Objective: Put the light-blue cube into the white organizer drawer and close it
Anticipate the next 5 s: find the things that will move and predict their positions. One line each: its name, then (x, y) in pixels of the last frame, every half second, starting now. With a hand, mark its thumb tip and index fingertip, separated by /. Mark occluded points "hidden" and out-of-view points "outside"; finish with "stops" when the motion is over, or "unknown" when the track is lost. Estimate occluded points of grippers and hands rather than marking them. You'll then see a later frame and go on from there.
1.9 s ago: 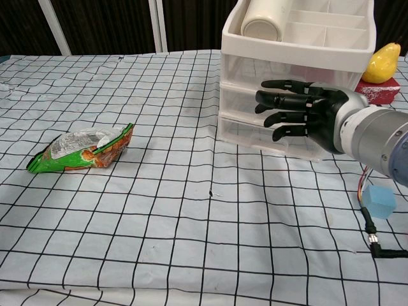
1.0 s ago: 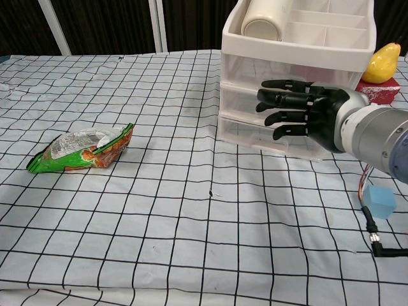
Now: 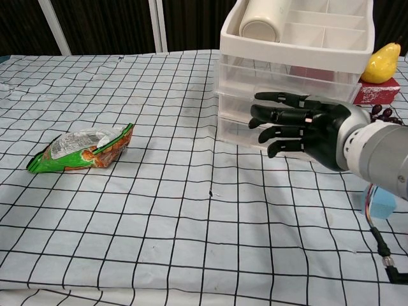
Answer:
translucent plastic drawer: (289, 80) (289, 84) (289, 84) (289, 84) (287, 89) (287, 99) (289, 102) stops
right robot hand: (251, 111)/(255, 96) (258, 137)/(268, 106) (301, 119)/(301, 64) (320, 116)/(314, 74) (332, 118)/(322, 91) (337, 125)/(328, 97) (360, 128)/(354, 73) outside outside (391, 228)/(377, 179) (385, 222)/(374, 184)

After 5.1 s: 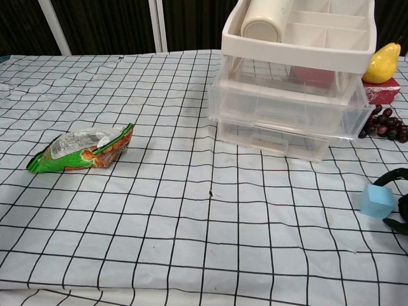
light-blue cube: (377, 201) (379, 207) (383, 203) hidden (382, 30) (316, 55) (292, 103) stops
right robot hand: (384, 221)/(373, 185) (377, 215)/(372, 191) (381, 208)/(376, 187) outside (388, 38)/(381, 8) (314, 62)/(314, 33) (325, 63)/(328, 23) (390, 60)/(407, 19) outside (290, 183)/(300, 182) (236, 142)/(245, 141)

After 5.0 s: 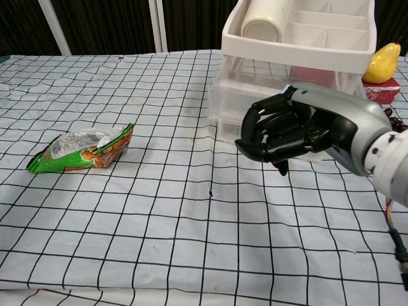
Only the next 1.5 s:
translucent plastic drawer: (289, 102) (292, 86) (296, 70) (303, 68)
white drawer organizer: (295, 75) (295, 74) (298, 71) (304, 68)
white cylindrical bottle: (267, 17) (268, 16) (272, 14) (279, 13)
right robot hand: (236, 142)/(245, 141) (234, 108)/(242, 108) (257, 75)/(264, 76) (272, 79)/(279, 80)

